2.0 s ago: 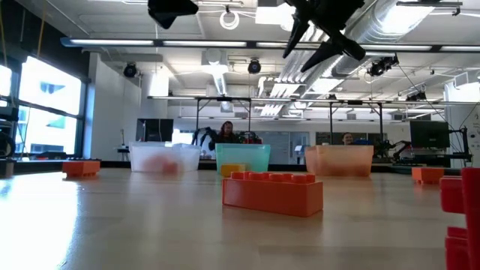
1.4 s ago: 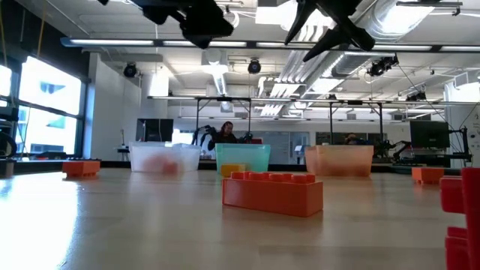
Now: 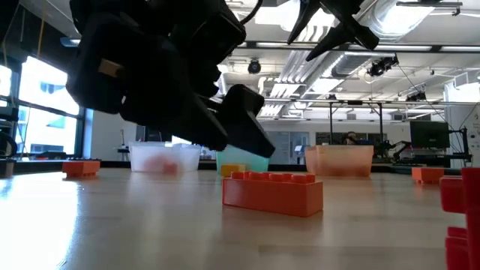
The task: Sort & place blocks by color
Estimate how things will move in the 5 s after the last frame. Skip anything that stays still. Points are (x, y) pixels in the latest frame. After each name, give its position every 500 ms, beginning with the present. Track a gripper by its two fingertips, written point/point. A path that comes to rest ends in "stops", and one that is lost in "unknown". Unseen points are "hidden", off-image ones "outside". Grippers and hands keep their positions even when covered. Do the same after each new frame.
long orange brick: (272, 194) (272, 194) (272, 194) (272, 193) (273, 184) (273, 176) (255, 150) (233, 118) (204, 108) (183, 130) (179, 141)
robot's left gripper: (274, 152)/(234, 147) (284, 176)/(248, 178) (277, 186)/(241, 191) (268, 186)/(247, 188) (263, 188)/(249, 188) (264, 183)/(254, 180) (267, 139)/(265, 135) (229, 101)/(231, 99) (191, 106)/(195, 106) (173, 126)/(178, 125) (174, 139)/(180, 139)
robot's right gripper: (289, 45)/(306, 59) (290, 45)/(306, 59) (290, 45)/(306, 59) (290, 45)/(306, 59) (290, 45)/(306, 59) (291, 46)/(307, 60) (299, 57)/(316, 68) (309, 75)/(326, 83) (313, 85)/(327, 92) (333, 94)/(347, 101) (355, 96)/(369, 101)

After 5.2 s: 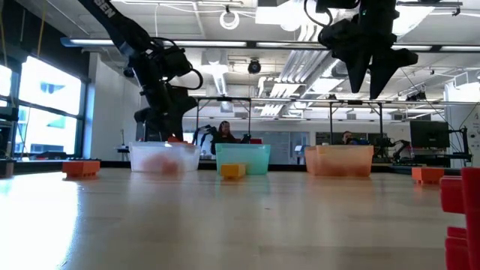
long orange brick: (178, 143) (174, 153) (171, 162) stops
yellow block: hidden hidden hidden hidden hidden hidden hidden hidden hidden (347, 90) (280, 102)
robot's left gripper: (173, 140)/(179, 139) (168, 141)/(180, 140) (178, 119)/(189, 117) (180, 77)/(188, 70) (183, 58)/(190, 46) (184, 53)/(191, 40) (183, 53)/(190, 39) (183, 53)/(190, 39) (169, 64)/(176, 53) (153, 72)/(159, 63) (138, 78)/(145, 72)
robot's right gripper: (357, 93)/(373, 98) (372, 82)/(385, 91) (428, 59)/(433, 75) outside outside outside outside outside outside (339, 88)/(348, 98) (266, 102)/(273, 109)

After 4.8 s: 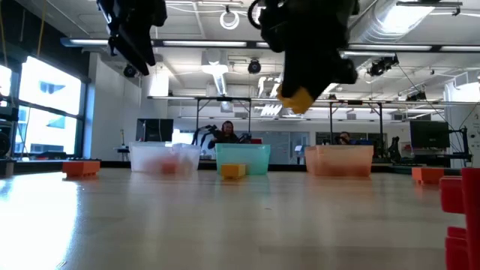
yellow block: (295, 98) (262, 107) (251, 116) (248, 126) (245, 136) (237, 149) (232, 158) stops
robot's left gripper: (148, 74)/(154, 66) (135, 79)/(142, 74) (135, 79)/(143, 73) (133, 80)/(143, 73) (128, 87)/(139, 81) stops
robot's right gripper: (291, 96)/(299, 104) (252, 106)/(259, 111) (239, 105)/(245, 109) (242, 112)/(247, 114) (241, 137)/(246, 139) (242, 134)/(252, 139) (248, 100)/(260, 110) (251, 74)/(269, 93) (310, 23)/(332, 61) outside/(470, 34) outside

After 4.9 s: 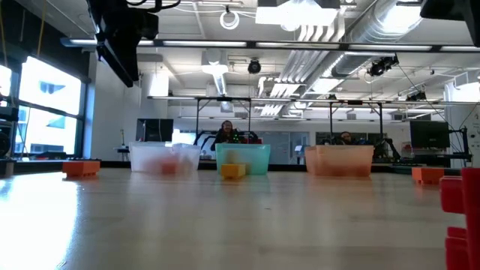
red block: hidden hidden hidden hidden (457, 157) (431, 148) (388, 131) (344, 115) (330, 120) (336, 139) (335, 144)
robot's left gripper: (131, 86)/(136, 81) (132, 86)/(137, 81) (132, 86)/(138, 81) (132, 86)/(138, 81) (132, 86)/(138, 81) (132, 86)/(137, 81) (132, 86)/(137, 81) (132, 86)/(137, 81) (131, 86)/(138, 81) (128, 87)/(138, 82) (105, 89)/(120, 83)
robot's right gripper: outside outside outside outside outside (379, 129)/(384, 134) (330, 116)/(337, 115) (325, 115)/(331, 113) (334, 122)/(339, 120) (336, 143)/(340, 142) (333, 150)/(339, 149)

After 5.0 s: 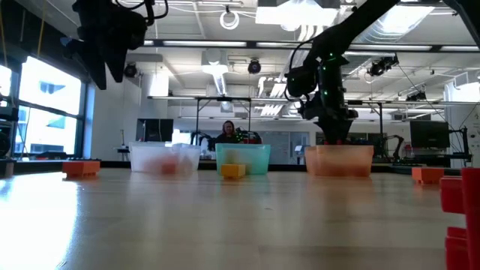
red block: (335, 144) (334, 155) (346, 167) stops
orange block: (81, 169) (81, 169) (81, 169) (81, 169) (85, 164) (97, 162) (116, 152) (159, 119) (157, 120) (153, 141) (151, 162)
robot's left gripper: (105, 89)/(120, 83) (80, 107)/(100, 105) (71, 137)/(95, 137) (71, 155)/(97, 154) (69, 170)/(95, 168) (76, 169)/(92, 168) (120, 158)/(126, 156) (162, 118)/(166, 115) (156, 122)/(159, 121) (151, 135)/(156, 134) (152, 138)/(159, 136)
robot's right gripper: (333, 150)/(339, 149) (331, 150)/(337, 150) (319, 139)/(328, 139) (299, 118)/(307, 119) (303, 118)/(310, 117) (301, 117)/(308, 116) (297, 114)/(303, 113) (292, 110)/(298, 111) (275, 103)/(286, 106) (265, 91)/(281, 98) (267, 76)/(288, 85)

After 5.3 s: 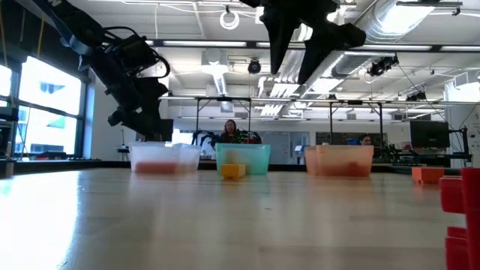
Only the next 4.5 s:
small orange block: (427, 175) (427, 175) (427, 175) (427, 175) (427, 175) (427, 175) (427, 175) (429, 175) (383, 157) (325, 133)
robot's left gripper: (154, 138)/(163, 134) (162, 111)/(169, 105) (166, 89)/(170, 83) (165, 89)/(169, 86) (165, 89)/(168, 87) (164, 89)/(168, 87) (163, 89)/(167, 88) (164, 87)/(168, 87) (163, 88)/(168, 87) (165, 89)/(171, 83)
robot's right gripper: (277, 72)/(300, 81) (325, 85)/(349, 88) (387, 120)/(406, 112) (418, 120)/(431, 109) (419, 132)/(440, 127) (413, 155)/(439, 152) (409, 167)/(439, 164) (416, 181)/(444, 179) (410, 176)/(423, 176) (317, 133)/(326, 139)

